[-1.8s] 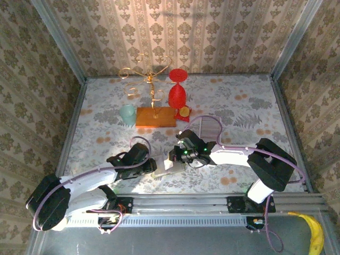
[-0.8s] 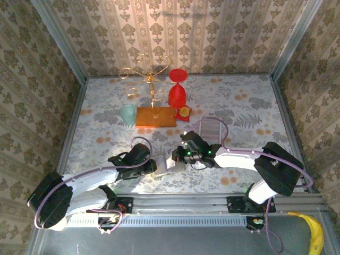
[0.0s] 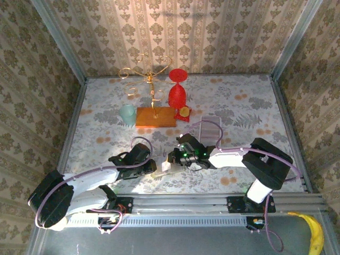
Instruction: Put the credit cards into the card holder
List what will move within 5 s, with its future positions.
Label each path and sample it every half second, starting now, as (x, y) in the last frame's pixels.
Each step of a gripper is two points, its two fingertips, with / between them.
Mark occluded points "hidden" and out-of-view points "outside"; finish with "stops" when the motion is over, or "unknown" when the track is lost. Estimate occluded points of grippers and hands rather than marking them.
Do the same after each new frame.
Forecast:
robot's right gripper: (168, 160)/(168, 160) (168, 163)/(168, 163) (165, 163)/(165, 163) (165, 166)/(168, 166) (165, 166)/(170, 166) (168, 166)/(170, 166) (173, 162)/(179, 162) (180, 156)/(185, 156) (181, 156)/(188, 157) (178, 161)/(185, 162) (177, 164)/(185, 165)

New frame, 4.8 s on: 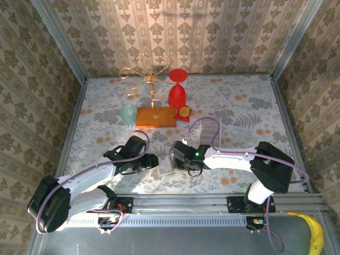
robot's left gripper: (150, 164)/(157, 162) (153, 166)/(158, 164) (152, 168)/(156, 167) (146, 165)/(149, 165) (134, 165)/(138, 164) (141, 161)/(148, 159) (157, 158)/(160, 157) (159, 160)/(162, 159) stops
robot's right gripper: (177, 163)/(186, 164) (174, 164)/(184, 165) (166, 162)/(175, 164) (160, 163)/(168, 165) (146, 163)/(153, 164) (173, 149)/(180, 139) (209, 152)/(213, 137) (207, 154)/(209, 137) (207, 157)/(207, 140) (208, 154)/(207, 145) (208, 153)/(208, 148)

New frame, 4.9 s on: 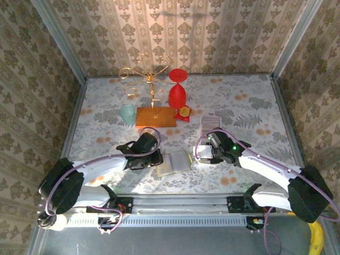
black credit card: (208, 157) (205, 151) (201, 145) (185, 147) (178, 155) (177, 157) (176, 158) stops
robot's left gripper: (161, 160)/(162, 160) (161, 160)/(161, 160) (155, 157)/(159, 156) (153, 162)/(162, 159) (154, 163)/(161, 161) (155, 165)/(159, 164) stops
robot's right gripper: (208, 153)/(208, 148) (210, 153)/(210, 153) (202, 145)/(202, 145) (187, 145)/(187, 145) (179, 154)/(179, 154) (174, 158)/(174, 158) (177, 158)/(177, 158) stops

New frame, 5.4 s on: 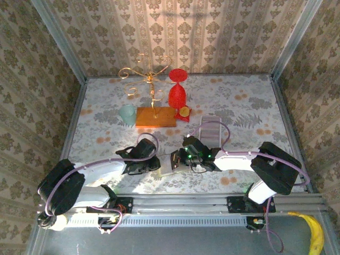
black credit card: (175, 160) (175, 160) (176, 162) (176, 162) (175, 162) (174, 161) (172, 162) (171, 162) (170, 163) (168, 164) (167, 164)
robot's right gripper: (176, 159)/(176, 159) (176, 159)/(176, 159) (177, 161)/(177, 161) (177, 161)/(177, 161) (177, 160)/(177, 160) (175, 160)/(175, 160) (173, 161)/(173, 161) (168, 161)/(171, 162) (172, 163)/(177, 163) (167, 162)/(172, 162) (168, 164)/(171, 164)

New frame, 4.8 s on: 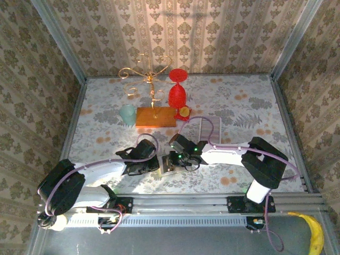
card holder with clear sleeves: (174, 163) (174, 163) (174, 163) (174, 163) (174, 163) (164, 165) (160, 166) stops
black credit card: (167, 164) (166, 164) (166, 164) (166, 164) (166, 164) (156, 166) (152, 168) (150, 168) hidden (150, 168) (150, 168)
robot's left gripper: (157, 166)/(158, 165) (157, 165)/(158, 165) (157, 166)/(158, 165) (157, 166)/(158, 165) (156, 166)/(157, 165) (146, 168)/(147, 167) (135, 172)/(143, 168) (124, 172)/(128, 169) (112, 162)/(118, 157) (120, 158)/(126, 153) (129, 164)/(135, 160)
robot's right gripper: (170, 163)/(173, 163) (167, 163)/(174, 163) (176, 165)/(185, 165) (172, 165)/(181, 165) (164, 164)/(172, 164) (160, 166)/(167, 166) (149, 167)/(156, 167) (145, 168)/(151, 168) (134, 171)/(140, 171) (146, 170)/(153, 167) (160, 166)/(170, 165)

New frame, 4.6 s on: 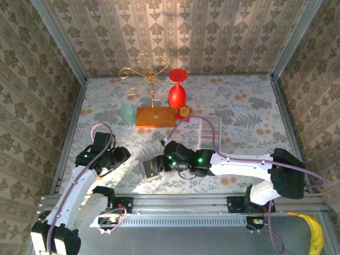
robot's left gripper: (122, 160)/(128, 155) (130, 167)/(136, 163) (136, 170)/(139, 168) (137, 171)/(138, 171) (129, 165)/(129, 165) (119, 159)/(120, 158) (117, 151)/(123, 147) (133, 163)/(142, 160) (141, 172)/(149, 169) (144, 170)/(149, 168) (146, 169)/(151, 167)
robot's right gripper: (154, 163)/(162, 161) (161, 166)/(171, 165) (157, 168)/(168, 168) (146, 169)/(156, 169) (142, 170)/(151, 170) (137, 173)/(144, 174) (129, 178)/(137, 176) (170, 170)/(175, 160) (211, 156)/(214, 141) (213, 154)/(215, 139) (208, 155)/(209, 139)

